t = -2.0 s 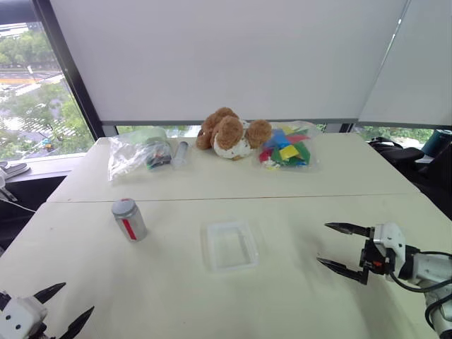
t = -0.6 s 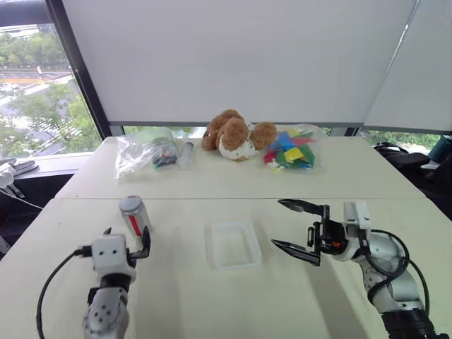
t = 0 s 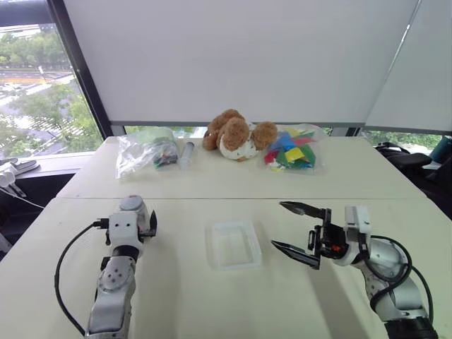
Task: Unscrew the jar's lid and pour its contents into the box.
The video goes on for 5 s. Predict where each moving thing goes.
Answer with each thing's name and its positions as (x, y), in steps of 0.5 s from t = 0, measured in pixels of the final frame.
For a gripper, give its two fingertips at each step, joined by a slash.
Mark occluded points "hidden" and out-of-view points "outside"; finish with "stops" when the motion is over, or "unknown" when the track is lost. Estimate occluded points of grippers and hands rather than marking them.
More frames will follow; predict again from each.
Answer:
silver jar with red stripe: (136, 218) (138, 215) (194, 222) (206, 230) (219, 239) (223, 243) (210, 226) (211, 222) (211, 222) stops
gray lid with red mark: (131, 203) (128, 202) (191, 203) (204, 209) (217, 216) (223, 219) (207, 204) (209, 201) (209, 202) stops
left gripper: (120, 210)/(154, 209) (125, 206)/(150, 208) (198, 208)/(209, 226) (212, 214)/(222, 236) (226, 220)/(234, 247) (231, 222)/(239, 251) (215, 210)/(226, 231) (215, 208)/(227, 226) (215, 208)/(227, 227) (214, 210)/(225, 230) (215, 211)/(227, 231)
right gripper: (279, 203)/(270, 241) (279, 200)/(269, 237) (224, 176)/(215, 209) (217, 189)/(215, 220) (211, 201)/(216, 232) (210, 207)/(220, 238) (217, 182)/(220, 219) (200, 179)/(192, 211) (198, 180)/(192, 213) (216, 179)/(214, 210) (201, 180)/(198, 214)

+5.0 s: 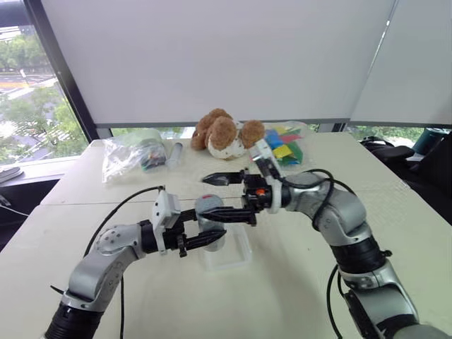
silver jar with red stripe: (211, 226) (210, 225) (210, 225) (210, 225) (210, 226) (210, 227) (209, 228) (209, 230) (209, 228) (209, 227) (188, 217)
gray lid with red mark: (209, 206) (208, 204) (208, 205) (208, 205) (208, 205) (208, 206) (207, 207) (208, 208) (225, 193) (242, 177) (327, 230)
left gripper: (215, 211)/(227, 231) (215, 210)/(226, 230) (215, 210)/(226, 230) (215, 210)/(226, 231) (214, 211)/(226, 231) (213, 212)/(225, 231) (213, 213)/(225, 232) (214, 215)/(225, 234) (214, 214)/(225, 234) (214, 214)/(225, 234) (195, 206)/(203, 223)
right gripper: (201, 180)/(198, 214) (192, 182)/(188, 214) (205, 182)/(203, 213) (203, 184)/(200, 215) (194, 184)/(190, 216) (199, 186)/(196, 217) (210, 190)/(210, 220) (198, 186)/(198, 218) (214, 177)/(215, 200) (231, 169)/(233, 182) (324, 218)/(314, 230)

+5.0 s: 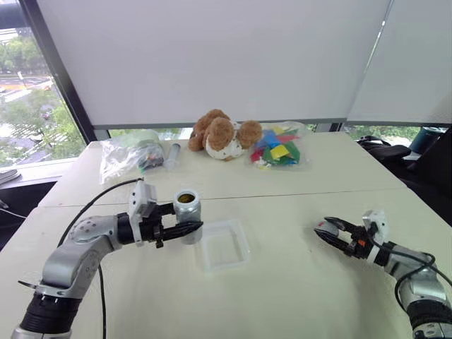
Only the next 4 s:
silver jar with red stripe: (188, 217) (179, 210) (193, 203) (210, 196) (213, 201) (162, 198) (95, 223) (61, 242) (64, 243)
gray lid with red mark: (327, 230) (332, 237) (334, 238) (338, 239) (338, 239) hidden hidden hidden hidden
left gripper: (195, 206)/(203, 223) (186, 200)/(193, 217) (198, 194)/(206, 205) (216, 189)/(224, 192) (219, 197)/(227, 201) (161, 186)/(177, 196) (81, 214)/(108, 214) (45, 234)/(76, 232) (41, 237)/(85, 234)
right gripper: (324, 218)/(314, 230) (336, 210)/(321, 231) (318, 214)/(306, 242) (306, 225)/(295, 256) (300, 223)/(287, 252) (290, 215)/(279, 247) (278, 212)/(269, 248) (273, 212)/(266, 249) (274, 211)/(267, 248)

